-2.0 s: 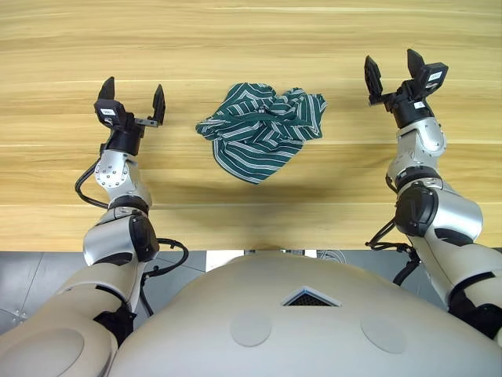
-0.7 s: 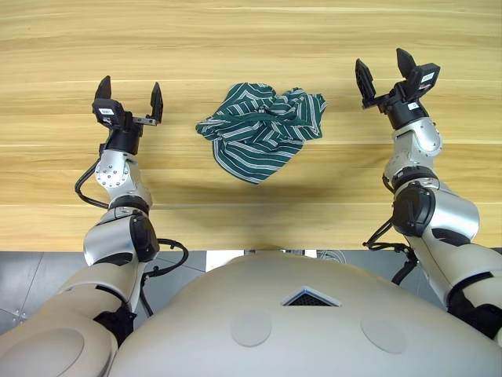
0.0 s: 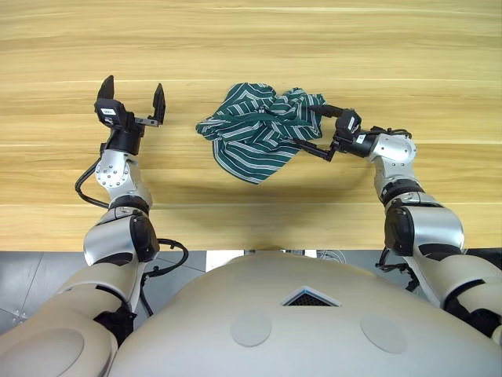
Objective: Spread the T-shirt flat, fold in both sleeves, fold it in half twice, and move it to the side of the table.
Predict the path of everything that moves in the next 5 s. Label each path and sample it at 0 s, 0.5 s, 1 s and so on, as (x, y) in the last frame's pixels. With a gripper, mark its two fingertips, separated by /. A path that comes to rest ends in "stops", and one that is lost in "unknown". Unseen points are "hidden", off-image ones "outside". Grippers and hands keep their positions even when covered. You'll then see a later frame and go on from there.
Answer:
green striped T-shirt: (260, 129) (260, 129) (261, 128) (261, 128) (250, 95) (237, 53) (224, 12) (284, 20) (263, 4) (281, 72) (273, 109)
left gripper: (111, 76)/(160, 83) (112, 75)/(161, 83) (165, 86)/(205, 115) (198, 103)/(218, 134) outside outside outside outside outside (224, 124)/(225, 128) (219, 167)/(219, 173)
right gripper: (307, 108)/(291, 139) (303, 119)/(297, 134) (311, 101)/(307, 108) (305, 97)/(303, 104) outside outside outside outside outside (357, 99)/(357, 104) (346, 152)/(347, 167)

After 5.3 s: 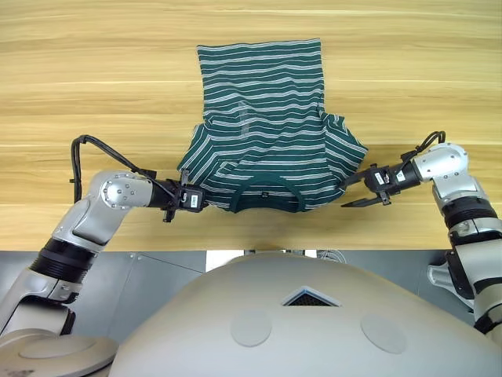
left gripper: (217, 192)/(215, 200) (190, 183)/(192, 185) (171, 174)/(176, 170) (181, 167)/(186, 164) (184, 166)/(187, 165) (174, 159)/(176, 158) (193, 150)/(196, 149) (224, 158)/(228, 159) (239, 155)/(243, 159) (241, 130)/(247, 137) (241, 115)/(248, 123)
right gripper: (340, 185)/(340, 206) (317, 161)/(316, 181) (299, 143)/(297, 161) (300, 145)/(297, 163) (300, 146)/(297, 164) (300, 147)/(297, 164) (299, 147)/(296, 164) (297, 147)/(294, 163) (312, 149)/(306, 165) (354, 156)/(341, 168) (370, 154)/(354, 164)

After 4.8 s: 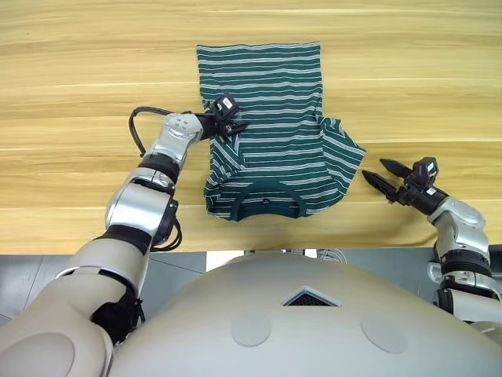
left gripper: (242, 115)/(249, 124) (241, 114)/(248, 122) (242, 115)/(250, 123) (249, 116)/(258, 125) (255, 117)/(263, 129) (255, 114)/(264, 127) (225, 127)/(236, 144) (149, 168)/(165, 197) (180, 167)/(190, 195) (211, 165)/(215, 193) (220, 170)/(220, 189)
right gripper: (380, 159)/(362, 170) (359, 152)/(348, 159) (348, 154)/(345, 157) (333, 154)/(330, 158) (308, 160)/(305, 166) (302, 156)/(297, 165) (318, 154)/(313, 170) (347, 153)/(346, 180) (331, 160)/(331, 184) (314, 167)/(315, 188) (310, 173)/(313, 185)

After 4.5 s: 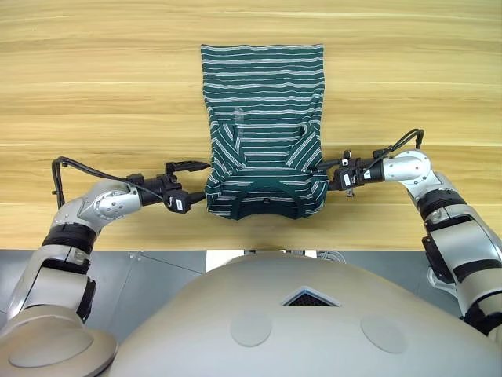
green striped T-shirt: (264, 130) (265, 131) (263, 136) (267, 151) (276, 148) (275, 119) stops
left gripper: (211, 165)/(215, 193) (220, 170)/(220, 189) (224, 184)/(222, 193) (221, 202)/(220, 208) (222, 161)/(222, 170) (227, 80)/(228, 86) (230, 98)/(232, 102) (224, 90)/(232, 96) (198, 76)/(221, 80) (173, 63)/(211, 64) (156, 44)/(200, 52)
right gripper: (314, 167)/(315, 188) (310, 173)/(313, 185) (309, 179)/(311, 186) (320, 189)/(324, 198) (334, 167)/(338, 176) (331, 100)/(331, 108) (334, 98)/(332, 105) (339, 94)/(332, 103) (354, 80)/(339, 86) (369, 67)/(346, 70) (315, 90)/(296, 98)

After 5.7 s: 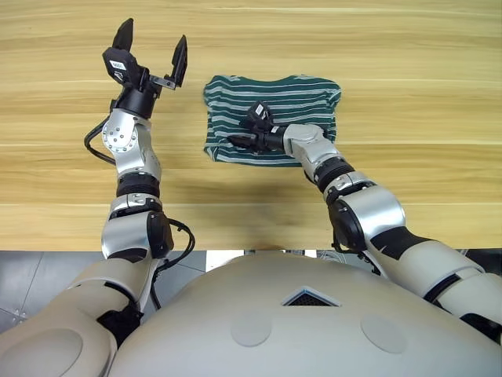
green striped T-shirt: (271, 120) (296, 147) (296, 147) (292, 144) (262, 151) stops
left gripper: (132, 18)/(184, 35) (140, 9)/(193, 30) (152, 8)/(206, 33) (152, 8)/(207, 35) (155, 12)/(209, 37) (146, 11)/(202, 41) (179, 78)/(210, 111) (211, 145)/(218, 181) (227, 174)/(224, 206) (232, 178)/(228, 201) (237, 182)/(232, 196)
right gripper: (239, 123)/(227, 138) (301, 161)/(307, 186) (319, 104)/(307, 125) (329, 115)/(316, 130) (270, 108)/(260, 126) (265, 66)/(251, 86) (277, 111)/(271, 135) (289, 156)/(291, 185) (295, 176)/(300, 201) (298, 178)/(302, 197) (300, 180)/(304, 192)

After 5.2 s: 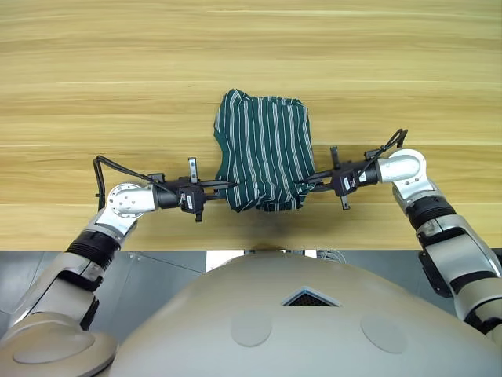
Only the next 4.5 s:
green striped T-shirt: (264, 152) (268, 146) (269, 143) (268, 144) (260, 137) (257, 132) (257, 132) (291, 118) (374, 104) (424, 114)
left gripper: (238, 184)/(234, 194) (230, 145)/(228, 155) (226, 123)/(227, 132) (227, 123)/(232, 134) (223, 116)/(235, 128) (164, 68)/(182, 77) (158, 46)/(185, 64) (160, 48)/(186, 65) (157, 49)/(185, 66) (158, 54)/(186, 71)
right gripper: (301, 181)/(304, 190) (311, 145)/(312, 155) (315, 121)/(313, 132) (313, 114)/(305, 128) (307, 97)/(288, 118) (314, 57)/(289, 93) (256, 105)/(253, 148) (301, 101)/(282, 129) (395, 94)/(360, 107) (444, 108)/(407, 112)

